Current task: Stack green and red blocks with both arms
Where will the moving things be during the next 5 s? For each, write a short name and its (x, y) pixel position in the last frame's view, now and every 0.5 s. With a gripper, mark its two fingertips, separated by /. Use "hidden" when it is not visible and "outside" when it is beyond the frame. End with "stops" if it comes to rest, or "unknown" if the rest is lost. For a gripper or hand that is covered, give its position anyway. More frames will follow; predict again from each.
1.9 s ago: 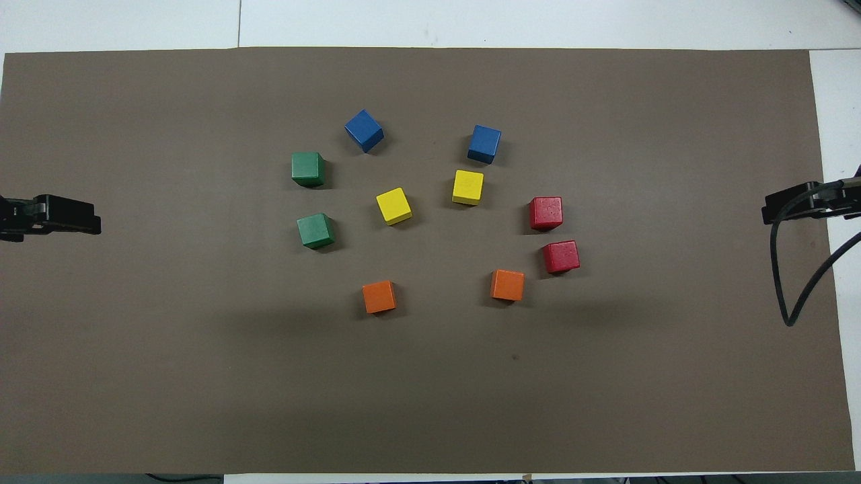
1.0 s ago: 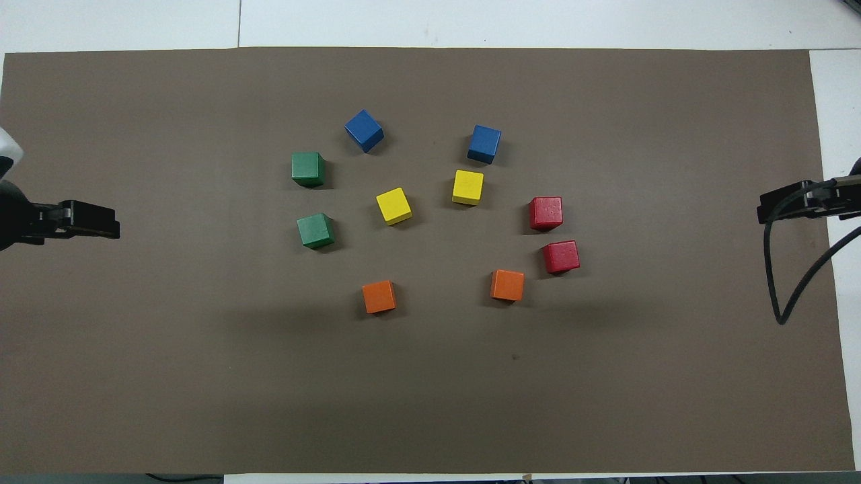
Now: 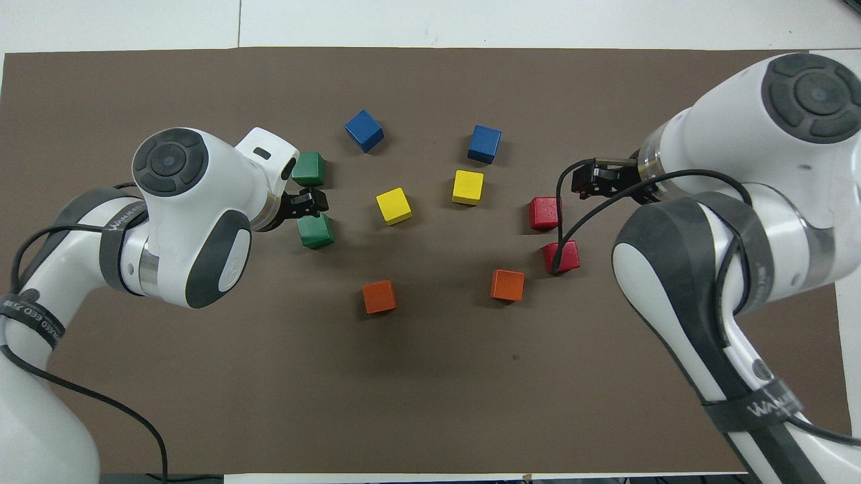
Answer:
green block: (316, 231) (316, 231) (316, 231) (316, 231) (249, 216) (144, 210) (117, 225) (121, 231) stops
red block: (561, 257) (561, 257) (561, 257) (561, 257) (561, 257) (561, 257) (586, 245) (674, 210) (704, 206) (704, 216) (704, 219)
robot's left gripper: (313, 209)/(263, 223) (337, 217)/(292, 232) (340, 224)/(297, 239) (339, 233)/(313, 240) (277, 212)/(249, 218) (133, 222)/(103, 224) (137, 236)/(109, 236) (139, 240)/(112, 241) (143, 240)/(108, 241) (122, 206)/(72, 205) (233, 162)/(181, 162)
robot's right gripper: (647, 201)/(586, 192) (587, 219)/(535, 205) (587, 235)/(536, 237) (596, 238)/(547, 241) (592, 242)/(544, 245) (586, 245)/(540, 248) (590, 234)/(562, 235) (711, 185)/(681, 187) (720, 193)/(692, 195) (720, 205)/(692, 207) (720, 210)/(693, 211)

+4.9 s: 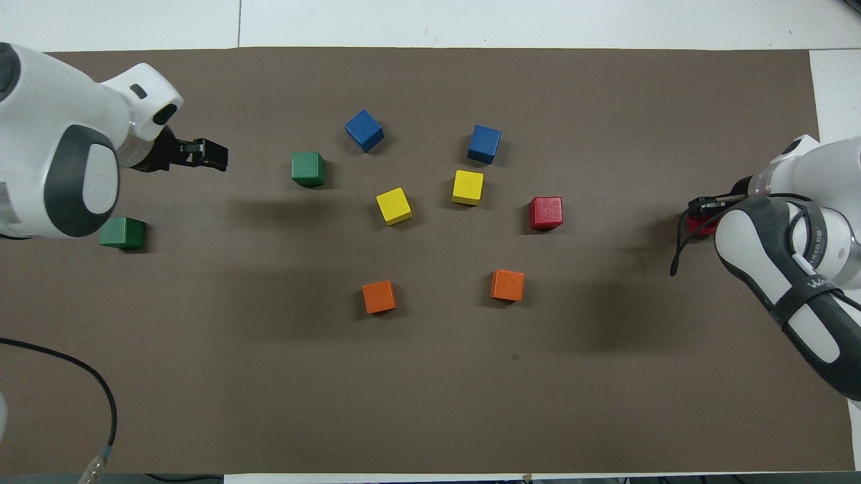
green block: (308, 168) (308, 168) (308, 168) (309, 169) (308, 170) (281, 165) (180, 160) (100, 204) (92, 223) (98, 225) (101, 226)
red block: (546, 212) (546, 212) (546, 212) (546, 212) (546, 212) (546, 212) (546, 212) (546, 212) (567, 205) (627, 183) (662, 170)
robot's left gripper: (220, 163)/(167, 163) (290, 158)/(242, 156) (317, 162)/(271, 158) (333, 171)/(288, 165) (323, 165)/(291, 160) (317, 164)/(291, 160) (193, 154)/(162, 151) (111, 201)/(82, 195) (105, 219)/(76, 213) (114, 222)/(86, 218) (115, 224)/(87, 219)
robot's right gripper: (720, 209)/(693, 211) (718, 209)/(688, 211) (728, 197)/(680, 201) (701, 165)/(647, 172) (589, 192)/(536, 194) (575, 205)/(525, 202) (570, 210)/(523, 207) (564, 216)/(525, 213) (580, 203)/(552, 202) (650, 176)/(622, 178) (676, 174)/(647, 176)

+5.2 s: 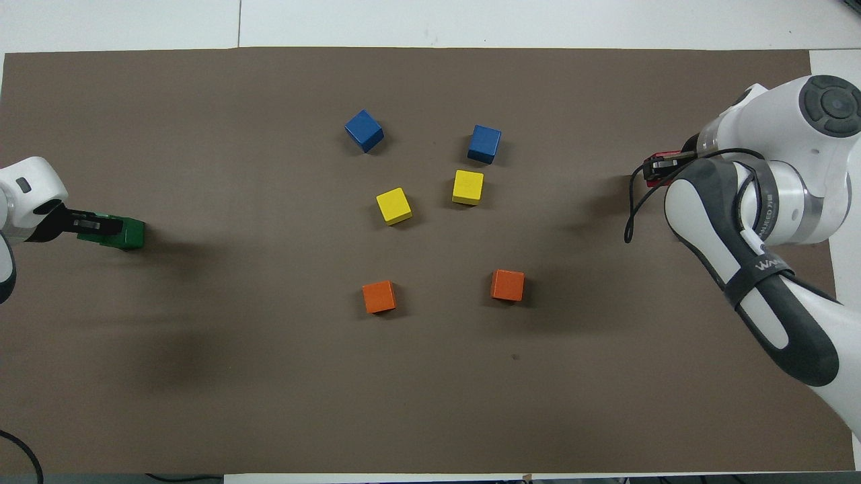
red block: (666, 169) (678, 169) (690, 172) (705, 181) (714, 194) (719, 205) (720, 211) stops
robot's left gripper: (115, 224)/(87, 219) (114, 221)/(86, 216) (116, 220)/(81, 215) (114, 216)/(64, 208) (82, 197)/(27, 190) (73, 198)/(10, 196) (46, 221)/outside (35, 234)/outside (55, 236)/outside (66, 224)/outside (66, 208)/outside
robot's right gripper: (679, 171)/(650, 174) (693, 170)/(665, 174) (704, 174)/(676, 178) (729, 185)/(699, 188) (735, 199)/(707, 202) (734, 206)/(705, 209) (732, 214)/(704, 217) (732, 216)/(704, 219) (734, 216)/(705, 219) (735, 214)/(704, 217) (747, 211)/(698, 216)

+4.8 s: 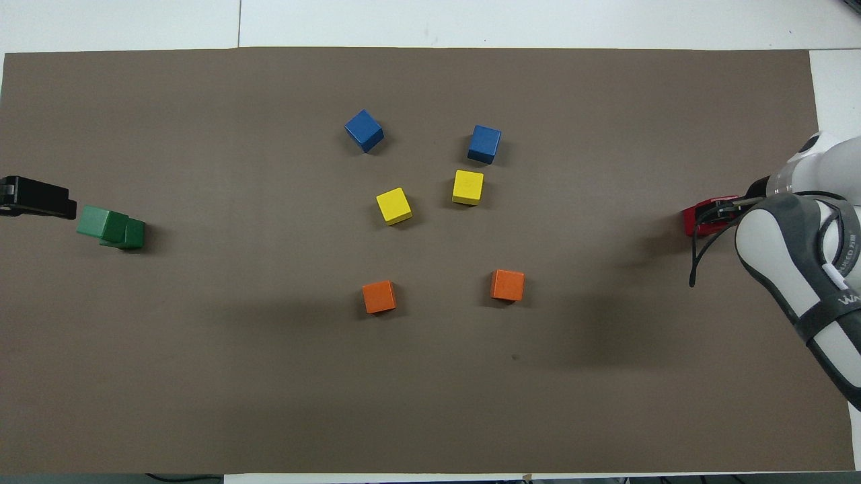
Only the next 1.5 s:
robot's right gripper: (745, 213)/(699, 217) (742, 194)/(691, 199) (775, 182)/(712, 194) (823, 210)/(750, 218)

